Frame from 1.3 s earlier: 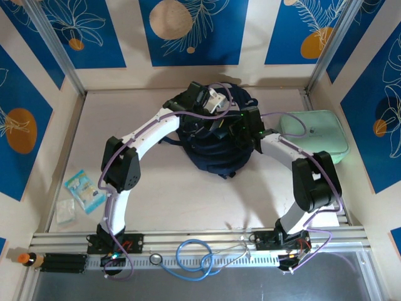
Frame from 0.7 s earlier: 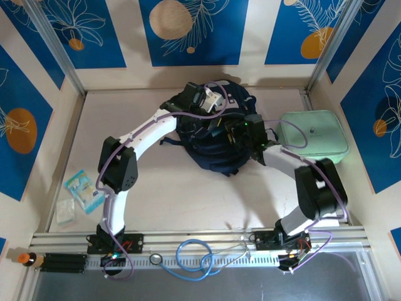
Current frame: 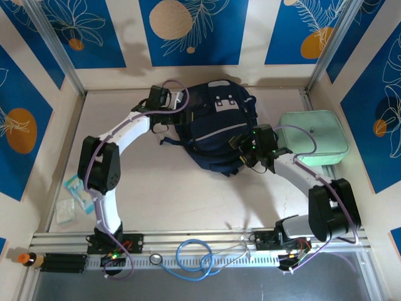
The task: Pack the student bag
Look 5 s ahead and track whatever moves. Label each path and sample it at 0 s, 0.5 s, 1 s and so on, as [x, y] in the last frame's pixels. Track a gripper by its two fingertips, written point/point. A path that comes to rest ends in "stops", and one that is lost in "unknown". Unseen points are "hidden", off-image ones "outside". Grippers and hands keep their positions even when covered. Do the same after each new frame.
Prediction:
navy blue backpack: [216, 126] [216, 126] [215, 126] [211, 128] [198, 129] [191, 127] [190, 126] [190, 126] [190, 126] [191, 126] [178, 126]
robot's left gripper: [182, 118]/[192, 118] [190, 124]/[196, 122] [193, 127]/[197, 126] [192, 131]/[192, 131] [181, 139]/[181, 139] [183, 135]/[183, 134] [183, 133]/[184, 133] [184, 133]/[184, 132] [183, 132]/[183, 132] [181, 133]/[181, 132] [150, 134]/[154, 128]
robot's right gripper: [233, 144]/[242, 156] [230, 142]/[240, 152] [237, 137]/[248, 147] [226, 136]/[236, 145] [212, 122]/[221, 128] [209, 135]/[222, 137] [193, 153]/[199, 153] [195, 146]/[199, 146] [201, 148]/[201, 148] [219, 144]/[219, 144] [189, 145]/[189, 145]

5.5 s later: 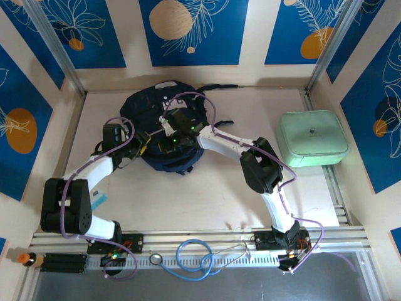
navy blue backpack: [165, 126] [166, 125] [166, 125] [171, 126] [177, 128] [182, 129] [183, 129] [184, 128] [189, 129] [191, 131] [192, 132]
robot's left gripper: [146, 145]/[150, 138] [148, 143]/[149, 142] [151, 144]/[151, 143] [152, 142]/[152, 142] [143, 139]/[149, 133] [149, 145]/[154, 138] [153, 141]/[154, 141] [155, 141]/[155, 140] [152, 144]/[159, 137] [110, 131]/[131, 121] [94, 154]/[116, 146]
robot's right gripper: [162, 147]/[162, 147] [163, 148]/[163, 148] [188, 142]/[188, 142] [201, 148]/[202, 148] [174, 158]/[174, 158] [166, 154]/[166, 154] [172, 158]/[172, 158] [192, 152]/[192, 151] [208, 144]/[208, 144] [233, 123]/[255, 125] [258, 147]/[281, 149]

